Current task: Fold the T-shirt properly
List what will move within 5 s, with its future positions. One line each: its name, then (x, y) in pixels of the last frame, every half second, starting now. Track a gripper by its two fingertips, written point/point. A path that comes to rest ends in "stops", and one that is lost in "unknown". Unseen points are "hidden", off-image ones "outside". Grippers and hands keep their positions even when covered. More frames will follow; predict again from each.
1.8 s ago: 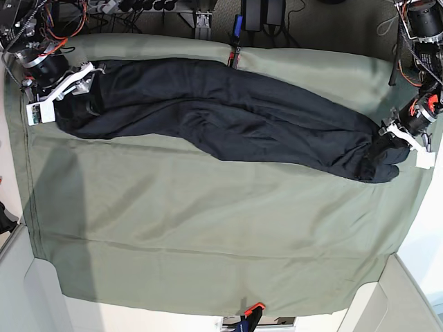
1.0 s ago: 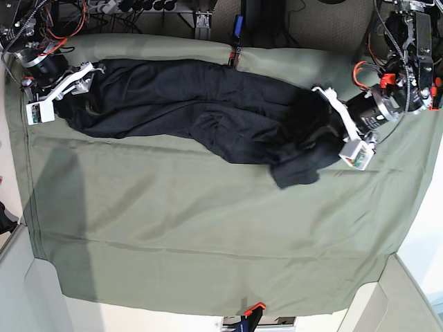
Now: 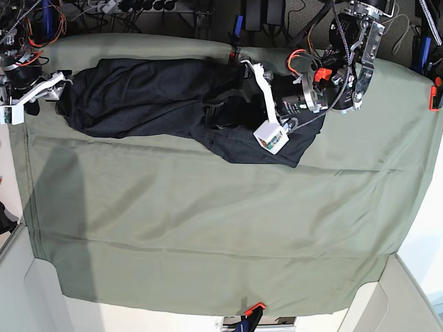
black T-shirt: (195, 109) (195, 109) (197, 110) (198, 110) (181, 118) (163, 121) (176, 121) (196, 121) (203, 121) stops
robot's left gripper: (216, 121)/(202, 98) (217, 121)/(202, 98) (217, 120)/(203, 98) (239, 139)/(223, 120) (271, 157)/(253, 140) (278, 153)/(260, 136) (283, 150)/(265, 133) (284, 150)/(267, 133) (283, 151)/(266, 134) (274, 143)/(259, 126) (227, 83)/(225, 79)
robot's right gripper: (57, 117)/(31, 115) (80, 106)/(57, 106) (115, 108)/(92, 108) (104, 111)/(99, 111) (73, 142)/(71, 142) (44, 147)/(42, 147) (100, 146)/(99, 146) (210, 142)/(208, 143) (252, 117)/(226, 129) (250, 170)/(222, 185) (140, 198)/(140, 198)

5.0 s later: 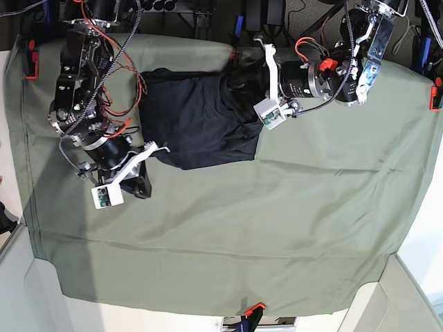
black T-shirt: (201, 119) (204, 122) (208, 126) (213, 133) (215, 142) (177, 128) (178, 127) (181, 127) (195, 128) (205, 127) (205, 127)
robot's left gripper: (227, 83)/(225, 79) (240, 87)/(238, 85) (248, 116)/(247, 114) (262, 153)/(261, 150) (239, 179)/(238, 177) (187, 155)/(186, 153) (219, 156)/(217, 153) (250, 111)/(249, 108) (253, 105)/(252, 103) (275, 112)/(274, 109) (329, 51)/(327, 49)
robot's right gripper: (140, 198)/(140, 198) (124, 188)/(124, 188) (129, 189)/(129, 189) (129, 188)/(129, 188) (131, 177)/(131, 177) (142, 170)/(142, 170) (129, 147)/(129, 147) (121, 120)/(121, 120) (170, 118)/(170, 118) (118, 125)/(118, 126) (99, 50)/(99, 50)

